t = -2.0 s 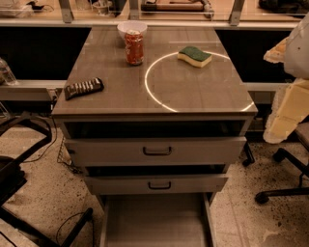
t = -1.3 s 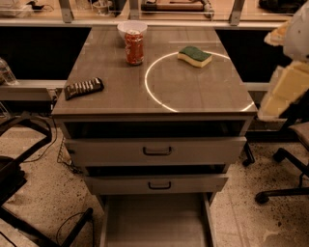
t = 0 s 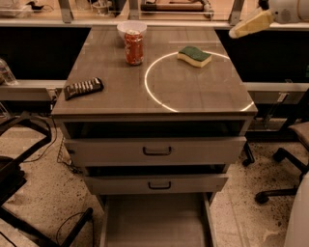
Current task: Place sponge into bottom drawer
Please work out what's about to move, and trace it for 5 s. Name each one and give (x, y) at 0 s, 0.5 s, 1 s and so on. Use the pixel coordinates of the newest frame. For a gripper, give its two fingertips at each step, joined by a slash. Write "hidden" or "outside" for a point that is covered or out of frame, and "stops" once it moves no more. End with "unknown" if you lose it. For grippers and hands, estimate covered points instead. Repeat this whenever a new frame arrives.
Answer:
green and yellow sponge: (195, 56) (195, 56) (195, 56) (195, 56) (195, 56) (192, 56) (191, 56) (191, 56) (191, 56) (193, 52) (199, 41)
robot gripper with yellow fingers: (231, 34)/(245, 19) (224, 38)/(239, 23) (212, 51)/(227, 33) (198, 67)/(212, 47) (195, 69)/(205, 53) (195, 66)/(201, 55) (195, 66)/(200, 55) (195, 66)/(200, 55) (195, 66)/(200, 55) (197, 62)/(203, 51) (204, 51)/(209, 40)

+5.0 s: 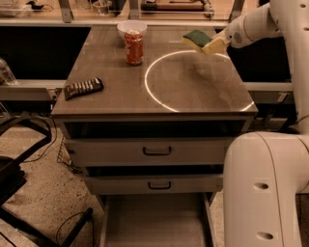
green and yellow sponge: (199, 41) (204, 38) (217, 29) (243, 18) (275, 1) (289, 57) (302, 113) (307, 141) (307, 151) (305, 189) (297, 221)
robot gripper with yellow fingers: (204, 51)/(209, 40) (209, 48)/(214, 36) (223, 40)/(228, 27) (250, 30)/(255, 16) (280, 15)/(285, 0) (294, 71)/(297, 53) (307, 127)/(307, 106) outside outside outside (307, 237)/(307, 217)

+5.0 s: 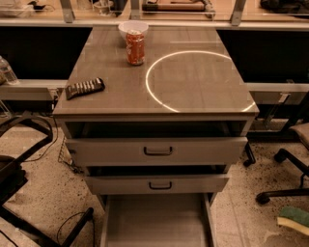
green and yellow sponge: (297, 221) (293, 234) (288, 239) (276, 241) (246, 245) (225, 245) (211, 244) (203, 239) (180, 226) (165, 221) (155, 225)
robot gripper with yellow fingers: (307, 237)/(307, 217) (301, 244)/(305, 227) (296, 245)/(300, 231) (283, 245)/(286, 235) (254, 245)/(254, 242) (233, 245)/(233, 240) (219, 245)/(219, 238) (212, 245)/(211, 235) (189, 239)/(189, 222) (173, 233)/(174, 216) (163, 236)/(165, 219)

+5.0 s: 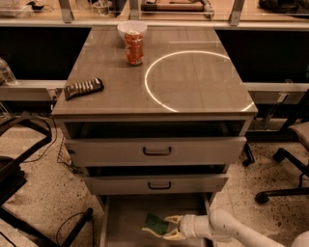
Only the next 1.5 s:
green and yellow sponge: (155, 225) (155, 223) (155, 228) (155, 233)
robot gripper with yellow fingers: (163, 236)/(165, 219) (162, 235)/(164, 218) (162, 238)/(164, 215) (161, 241)/(165, 212)

